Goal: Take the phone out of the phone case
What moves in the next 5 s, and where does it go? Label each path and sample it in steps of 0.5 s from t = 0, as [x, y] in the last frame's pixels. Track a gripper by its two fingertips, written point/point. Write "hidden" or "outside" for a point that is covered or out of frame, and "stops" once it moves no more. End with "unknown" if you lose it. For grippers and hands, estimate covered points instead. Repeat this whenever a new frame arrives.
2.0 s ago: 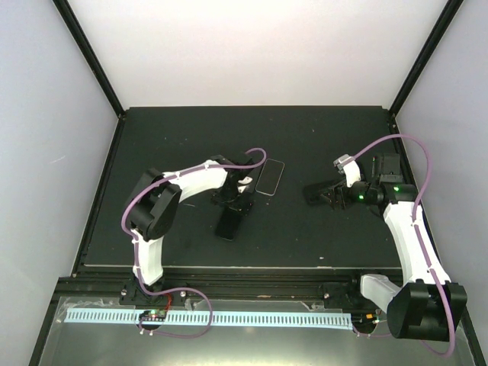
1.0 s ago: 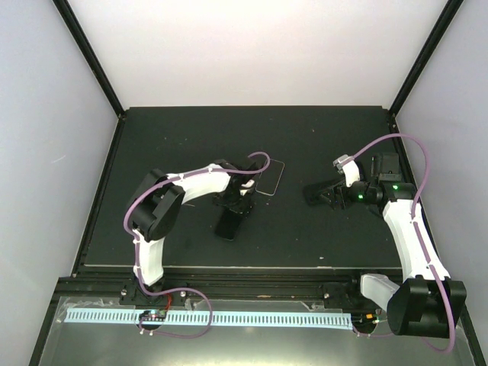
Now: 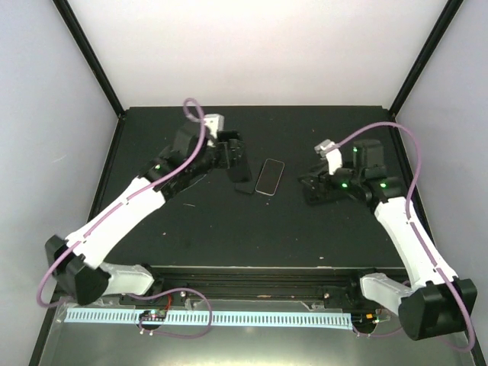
black smartphone: [237, 161] [224, 162] [222, 158] [257, 153] [282, 161] [280, 174] [276, 179] [275, 182] [275, 187] [275, 190] [276, 192]
black phone case: [237, 161] [224, 162] [222, 158] [257, 153] [282, 161] [280, 174] [276, 179] [275, 182] [275, 187] [275, 190] [276, 192]
robot's left gripper: [221, 145]/[243, 145] [207, 151]/[224, 146] [204, 148]/[220, 141] [212, 135]/[227, 131] [263, 158]/[266, 167] [266, 158]/[269, 172] [268, 164]/[269, 168] [269, 169]/[268, 170] [268, 175]/[268, 176] [269, 177]/[268, 179] [270, 181]/[269, 183]
robot's right gripper: [299, 179]/[310, 170] [243, 167]/[252, 156] [230, 165]/[232, 164] [266, 164]/[267, 163] [293, 182]/[293, 181] [288, 193]/[288, 192] [287, 194]/[287, 193] [289, 203]/[290, 188] [298, 224]/[297, 208] [296, 218]/[295, 207] [295, 216]/[295, 212]

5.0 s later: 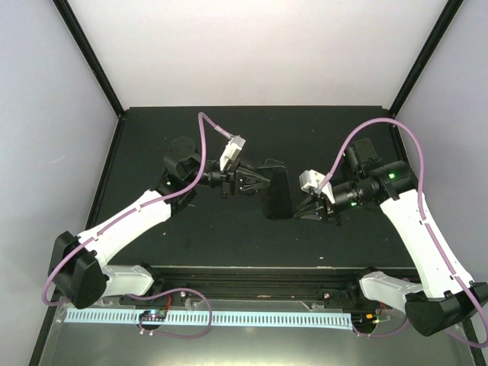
black smartphone: [275, 192] [278, 196] [279, 194] [281, 194] [282, 195] [282, 194] [278, 194] [283, 196] [296, 204] stops
black phone case: [275, 192] [278, 196] [279, 194] [281, 194] [282, 195] [282, 194] [278, 194] [283, 196] [296, 204] stops
robot's left gripper: [270, 181]/[269, 183] [274, 184]/[273, 186] [274, 183]/[274, 185] [277, 187]/[276, 189] [277, 187]/[277, 188] [273, 172]/[273, 173] [261, 167]/[269, 167] [247, 173]/[260, 177] [267, 211]/[285, 223] [276, 211]/[290, 223] [281, 212]/[291, 224]
robot's right gripper: [295, 216]/[295, 211] [298, 216]/[297, 213] [299, 213]/[298, 210] [302, 205]/[301, 198] [296, 206]/[297, 193] [285, 188]/[285, 183] [277, 199]/[278, 199] [295, 192]/[296, 192] [301, 210]/[302, 211] stops

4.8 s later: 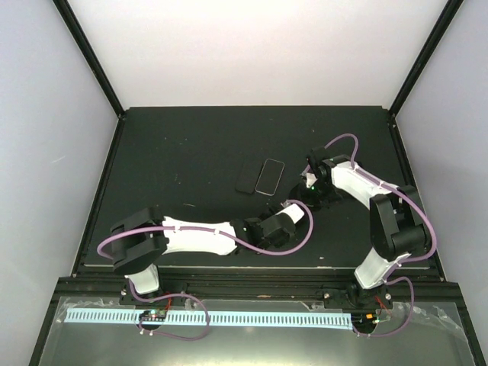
black smartphone: [296, 204] [293, 205] [290, 205] [279, 202] [267, 201] [261, 206] [255, 210] [254, 215] [256, 218] [257, 221] [260, 220]
black phone case: [297, 202] [296, 202] [295, 201] [304, 185] [309, 172] [304, 177] [299, 182] stops
robot's left gripper: [278, 211]/[290, 224] [285, 212]/[293, 223] [290, 209]/[290, 210] [281, 206]/[282, 207] [258, 212]/[258, 213] [249, 217]/[249, 217] [248, 218]/[248, 219] [253, 225]/[254, 226] [252, 227]/[252, 228] [260, 230]/[261, 234] [267, 229]/[268, 235]
robot's right gripper: [301, 210]/[302, 210] [301, 210]/[302, 210] [301, 207]/[303, 207] [311, 189]/[313, 189] [311, 175]/[311, 176] [304, 182]/[304, 183] [301, 181]/[308, 185] [311, 188]/[323, 184] [316, 186]/[333, 175] [319, 185]/[337, 174] [321, 184]/[339, 173]

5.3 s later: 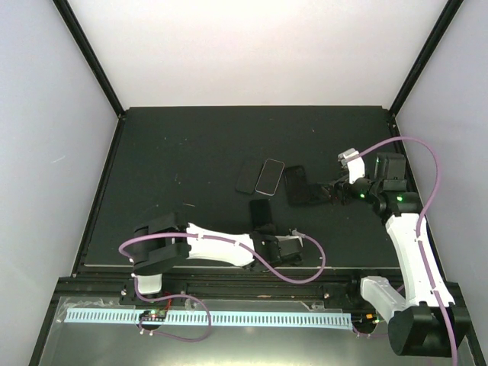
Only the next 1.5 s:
robot's left gripper: [269, 225]/[271, 238] [249, 193]/[264, 213] [182, 169]/[212, 180] [173, 171]/[204, 180]
robot's right gripper: [320, 185]/[339, 174] [321, 185]/[340, 175] [331, 179]/[360, 166] [352, 166]/[385, 165]

